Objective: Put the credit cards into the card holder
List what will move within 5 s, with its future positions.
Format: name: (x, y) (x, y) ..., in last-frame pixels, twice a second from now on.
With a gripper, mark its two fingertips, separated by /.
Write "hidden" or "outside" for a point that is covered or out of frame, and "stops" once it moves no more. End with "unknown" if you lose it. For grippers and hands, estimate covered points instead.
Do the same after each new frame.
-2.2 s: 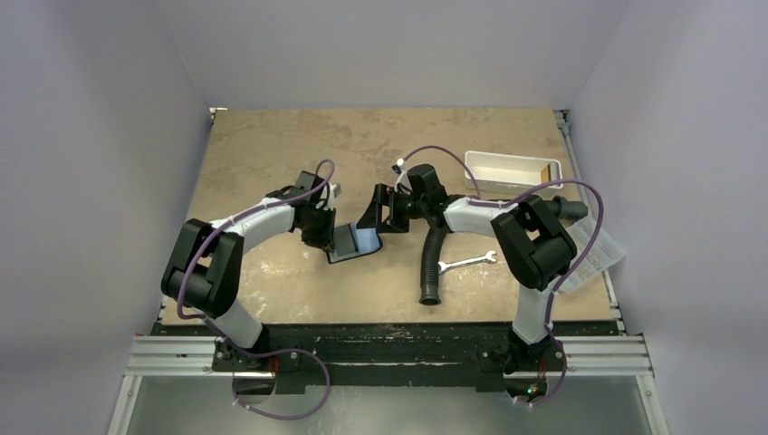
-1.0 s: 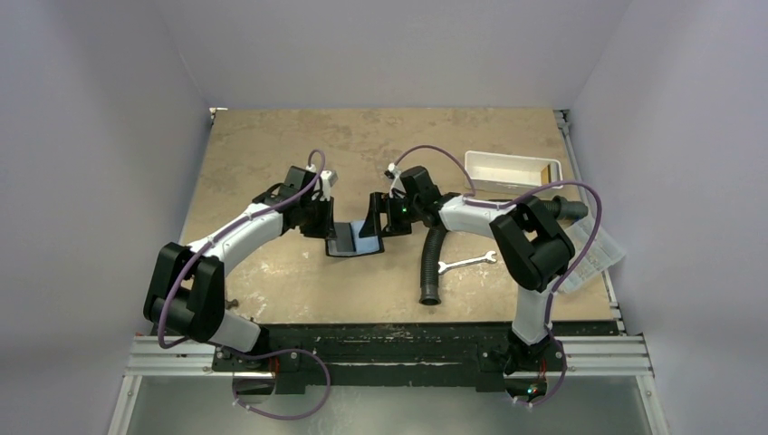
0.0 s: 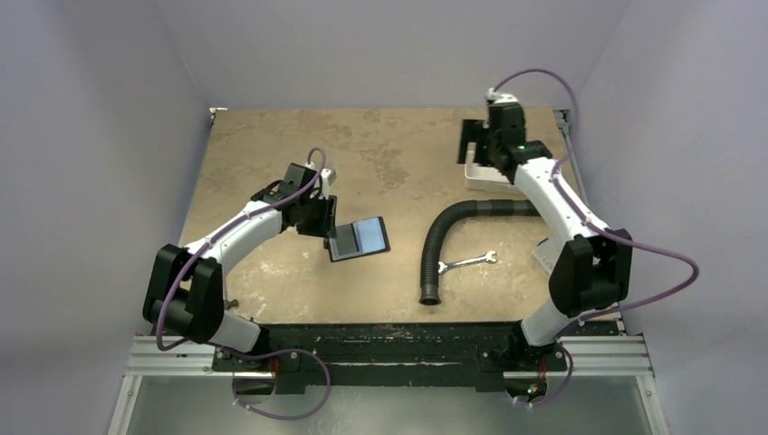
gold credit card with black stripe: hidden hidden hidden (547, 175) (549, 176) (551, 177) (553, 176) (533, 161) (496, 135) (411, 163) (378, 177)
robot's left gripper: (324, 233)/(336, 235) (320, 227)/(339, 229) (321, 228)/(340, 231) (322, 228)/(341, 231) (323, 228)/(342, 230) (324, 228)/(343, 231) (325, 228)/(343, 231) (325, 228)/(344, 231) (322, 227)/(343, 230) (332, 208)/(353, 207) (363, 199)/(372, 190)
robot's right gripper: (461, 155)/(494, 157) (538, 168)/(567, 173) (544, 170)/(567, 173) (551, 177)/(565, 178) (556, 176)/(565, 177) (559, 173)/(563, 173) (561, 170)/(561, 170) (556, 164)/(556, 164) (537, 142)/(537, 142) (398, 180)/(398, 180) (392, 175)/(392, 175)

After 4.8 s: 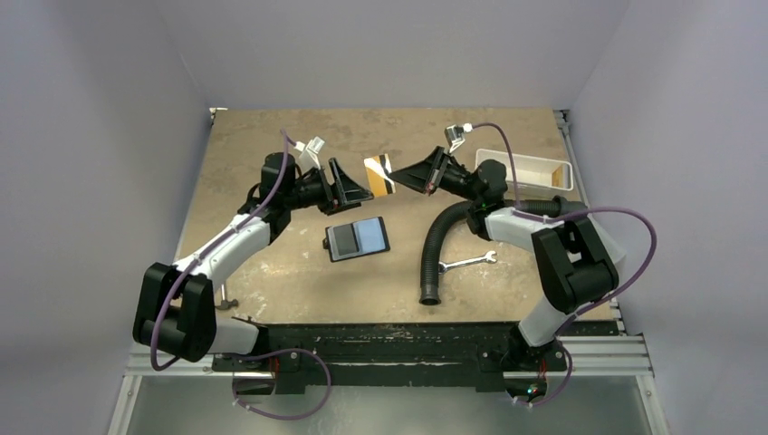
gold credit card with black stripe: (379, 175) (375, 181) (366, 191) (351, 224) (348, 243) stops
robot's left gripper: (360, 202)/(372, 194) (364, 187)/(370, 179) (368, 184)/(368, 183) (347, 224)/(348, 224) (348, 243)/(349, 242) (349, 242)/(350, 241) (352, 235)/(353, 234) (353, 233)/(354, 233) (352, 231)/(353, 231) (353, 233)/(354, 231) (341, 234)/(355, 228)
robot's right gripper: (390, 175)/(390, 175) (390, 179)/(390, 179) (382, 188)/(382, 188) (368, 201)/(371, 202) (373, 235)/(373, 235) stops

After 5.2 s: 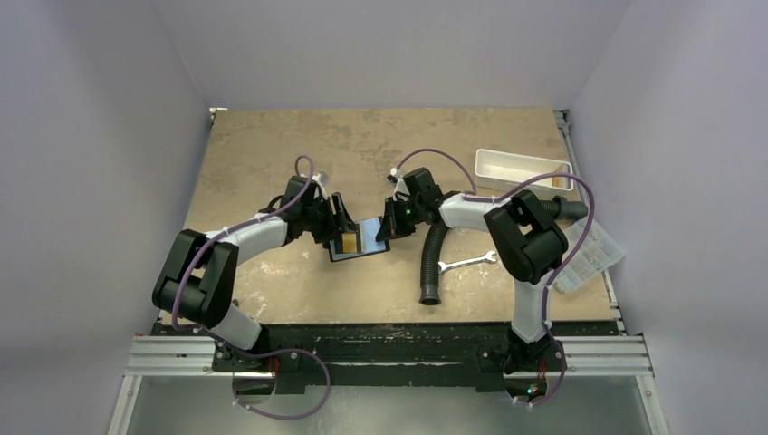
robot's right gripper: (378, 238)/(378, 238) (382, 236)/(385, 236) (373, 242)/(384, 241) (357, 256)/(360, 256) (356, 264)/(357, 263) (358, 245)/(360, 245) (356, 262)/(360, 261) (361, 254)/(363, 253) (366, 245)/(366, 244) stops

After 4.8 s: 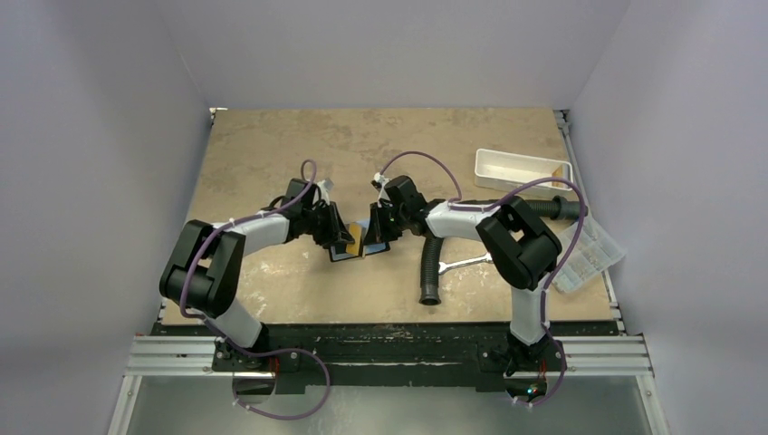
robot's left gripper: (351, 241)/(354, 240) (352, 240)/(353, 240) (348, 238)/(349, 237) (349, 237)/(350, 237) (351, 239)/(351, 238) (355, 238)/(356, 238) (360, 240)/(367, 235) (355, 240)/(371, 232) (358, 239)/(381, 233) (344, 242)/(370, 239) (313, 230)/(340, 230)
robot's right gripper: (366, 241)/(367, 241) (378, 232)/(381, 232) (384, 231)/(386, 231) (384, 231)/(386, 231) (384, 231)/(386, 231) (384, 231)/(386, 231) (384, 231)/(386, 231) (382, 233)/(384, 233) (383, 235)/(385, 235) (381, 235)/(388, 235) (373, 234)/(388, 236)

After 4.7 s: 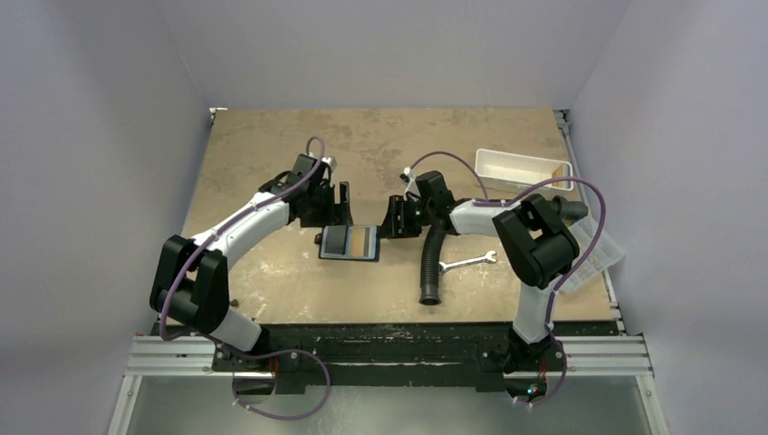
black card holder: (349, 242) (348, 242) (347, 243) (342, 241) (336, 239) stops
robot's left gripper: (326, 225)/(352, 223) (309, 241)/(329, 242) (323, 245)/(327, 245) (327, 244)/(330, 244) (310, 250)/(324, 247) (306, 241)/(323, 237) (311, 235)/(322, 233) (311, 233)/(317, 232) stops
robot's right gripper: (377, 235)/(388, 236) (367, 236)/(383, 240) (362, 237)/(377, 243) (348, 233)/(357, 237) (335, 241)/(343, 246) (333, 240)/(335, 241) stops

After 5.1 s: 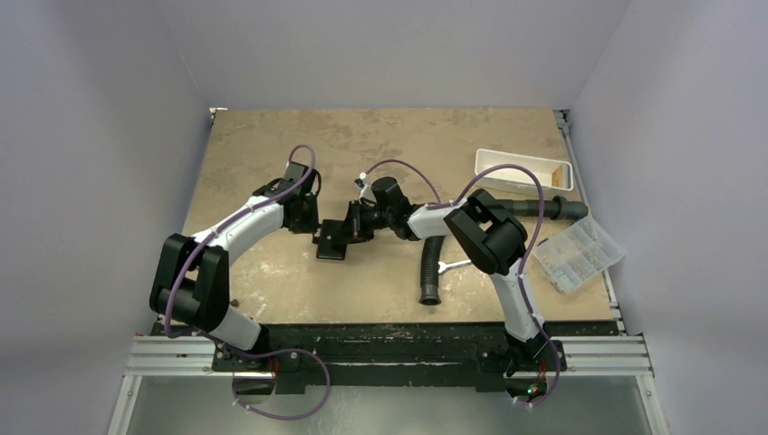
robot's left gripper: (313, 230)/(315, 230) (323, 232)/(324, 232) (327, 233)/(328, 233) (329, 232)/(330, 232) (329, 230)/(330, 230) (330, 231)/(331, 231) (324, 237)/(325, 237) (326, 237)/(327, 237) (321, 247)/(322, 247) (327, 251)/(333, 249) (299, 234)/(304, 231)

